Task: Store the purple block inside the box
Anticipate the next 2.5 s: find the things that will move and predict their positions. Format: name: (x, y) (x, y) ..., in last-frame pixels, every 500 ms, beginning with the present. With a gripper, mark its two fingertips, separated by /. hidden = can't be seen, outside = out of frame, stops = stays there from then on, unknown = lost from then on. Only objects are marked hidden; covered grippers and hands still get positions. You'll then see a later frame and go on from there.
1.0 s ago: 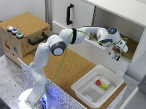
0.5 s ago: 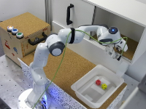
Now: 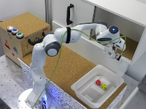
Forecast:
gripper: (117, 48)/(114, 46) (107, 47)/(104, 45) (98, 53)/(95, 52) (94, 61)/(92, 59) (94, 69)/(92, 67) (98, 72)/(95, 70)

